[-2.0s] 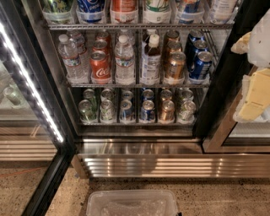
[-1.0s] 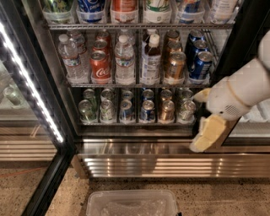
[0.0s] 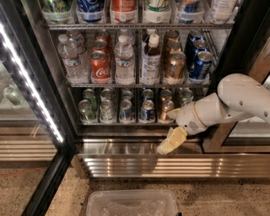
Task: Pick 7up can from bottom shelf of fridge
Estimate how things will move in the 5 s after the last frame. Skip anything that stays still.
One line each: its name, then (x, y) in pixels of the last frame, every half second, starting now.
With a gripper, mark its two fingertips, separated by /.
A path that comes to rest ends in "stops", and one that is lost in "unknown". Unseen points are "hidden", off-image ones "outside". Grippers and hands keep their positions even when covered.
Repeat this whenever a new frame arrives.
robot gripper: (159, 151)/(167, 114) (149, 158)/(164, 121) (131, 156)/(149, 125) (120, 152)/(139, 123) (114, 151)/(133, 122) (107, 148)/(125, 121) (98, 142)/(115, 116) (98, 139)/(115, 117) (98, 139)/(115, 117) (98, 142)/(115, 118) (93, 146)/(113, 115)

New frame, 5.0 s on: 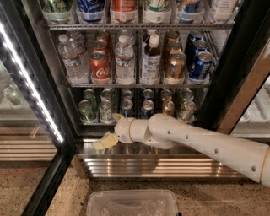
white and green can: (106, 111) (106, 111) (106, 111) (106, 111) (106, 111) (107, 110) (107, 110) (108, 109) hidden hidden (113, 107)
blue and silver can: (127, 110) (127, 110) (127, 110) (127, 110) (127, 110) (127, 110) (127, 110) (127, 109) hidden hidden (130, 101)
robot gripper: (93, 146)/(113, 115) (84, 146)/(103, 116) (81, 146)/(99, 117) (80, 147)/(97, 118) (78, 148)/(95, 119) (78, 144)/(93, 118) (78, 140)/(90, 117) (80, 134)/(92, 106) (82, 130)/(95, 101) (83, 127)/(95, 101) (82, 125)/(93, 104)

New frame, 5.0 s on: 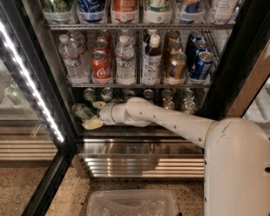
robot gripper: (82, 125)/(93, 104) (81, 125)/(91, 105) (76, 130)/(89, 105) (74, 131)/(88, 105) (72, 128)/(87, 105) (75, 121)/(88, 105) (77, 119)/(87, 107) (77, 119)/(87, 106) (76, 119)/(86, 105) (77, 118)/(88, 105) (78, 117)/(89, 104)

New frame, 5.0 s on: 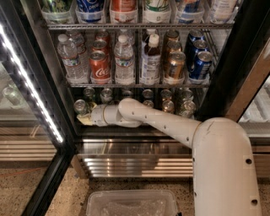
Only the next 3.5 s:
green 7up can: (83, 110) (82, 109) (73, 108) (68, 106) (69, 115) (72, 125) (73, 124) (88, 111)
green soda can: (90, 97) (91, 98) (89, 103) hidden hidden (87, 111) (87, 111) hidden
robot gripper: (78, 117)/(89, 104) (76, 117)/(88, 104) (67, 117)/(81, 103) (59, 115)/(76, 97) (58, 125)/(77, 104) (60, 135)/(80, 113) (61, 133)/(81, 111) (74, 121)/(96, 100)

